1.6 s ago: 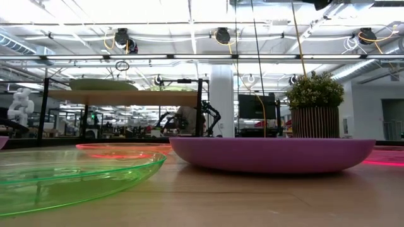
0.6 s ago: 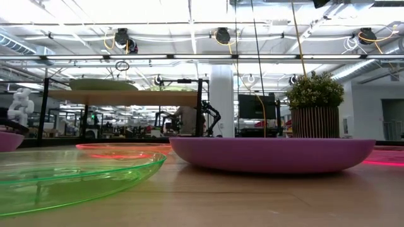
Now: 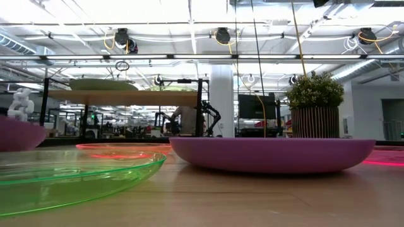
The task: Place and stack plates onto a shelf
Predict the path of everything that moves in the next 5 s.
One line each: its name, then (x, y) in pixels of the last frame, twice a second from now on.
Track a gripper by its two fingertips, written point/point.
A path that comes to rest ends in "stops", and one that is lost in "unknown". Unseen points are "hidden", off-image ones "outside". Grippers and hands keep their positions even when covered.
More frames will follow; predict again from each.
purple plate: (0, 132) (32, 88) (63, 44) (112, 18) (131, 30) (133, 36) (127, 39) (120, 51) (113, 67) (110, 73) (106, 79)
robot's left gripper: outside outside outside outside (118, 19)/(118, 19) (123, 31)/(123, 31) (118, 31)/(118, 31) (114, 43)/(114, 43) (112, 63)/(112, 63) (108, 74)/(108, 74) (107, 77)/(107, 77)
robot's right gripper: outside outside outside outside outside outside/(285, 1) stops

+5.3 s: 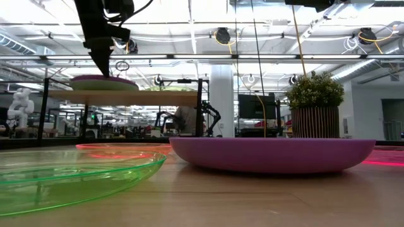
robot's left gripper: (107, 76)/(108, 77) (108, 68)/(110, 69) (110, 44)/(112, 43) outside outside outside outside outside outside stops
robot's right gripper: outside/(285, 0) outside/(285, 0) outside outside/(278, 5) outside outside/(280, 5) (308, 39)/(303, 47) (356, 99)/(347, 102) outside outside outside

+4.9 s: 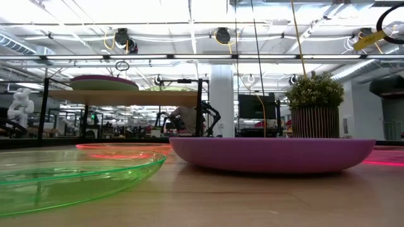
translucent pink plate: (388, 155) (388, 153) (387, 151) (353, 120) (316, 72) (254, 48) (210, 31) (195, 45) (185, 67) (176, 82) (174, 84)
robot's right gripper: outside outside outside (397, 102)/(397, 102) (350, 45)/(350, 45) (268, 31)/(268, 31) (217, 24)/(217, 24) (201, 42)/(201, 42) (185, 62)/(185, 62) (177, 79)/(177, 79) (174, 79)/(174, 79)

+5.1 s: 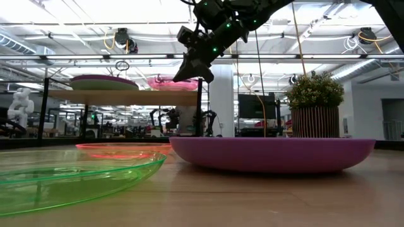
purple plate: (272, 154) (272, 154) (272, 154) (272, 154) (272, 154) (272, 154) (272, 154) (273, 137) (275, 110) (269, 80) (263, 51)
robot's left gripper: outside outside outside outside outside outside outside (153, 2)/outside (153, 2)/outside outside outside
robot's right gripper: (174, 79)/(174, 79) (174, 79)/(174, 78) (167, 73)/(167, 69) (190, 32)/(189, 33) outside/(251, 2) (360, 68)/(338, 75) (391, 127)/(360, 131) (367, 165)/(355, 162) (350, 99)/(349, 99) (349, 13)/(349, 14) (343, 6)/(343, 6)

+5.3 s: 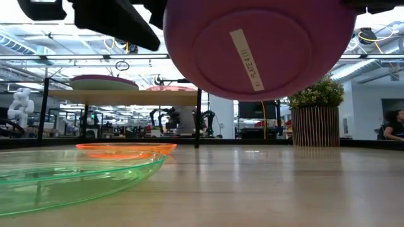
purple plate: (259, 33) (261, 36) (249, 40) (239, 46) (222, 37) (188, 18) (160, 23) (143, 42) (130, 51) (116, 61) (106, 67)
robot's left gripper: (193, 38)/(159, 45) (187, 37)/(172, 40) (175, 35)/(172, 36) (178, 50)/(176, 51) (174, 48)/(172, 49) (147, 5)/(146, 5) (138, 15)/(137, 16) (133, 41)/(132, 41) (121, 53)/(120, 53) (110, 61)/(109, 61) (104, 65)/(104, 65)
robot's right gripper: (348, 0)/(348, 0) (349, 7)/(348, 7) (344, 9)/(342, 10) outside outside outside outside outside outside outside outside

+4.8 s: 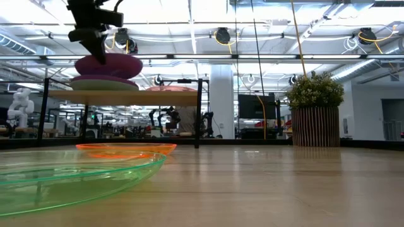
purple plate: (109, 66) (103, 68) (101, 70) (105, 75) (105, 79) stops
robot's left gripper: (105, 64)/(105, 64) (102, 66)/(102, 66) (102, 67)/(101, 68) (103, 65)/(103, 68) (104, 64)/(107, 67) (122, 55)/(126, 51) (136, 26)/(141, 23) outside outside outside outside

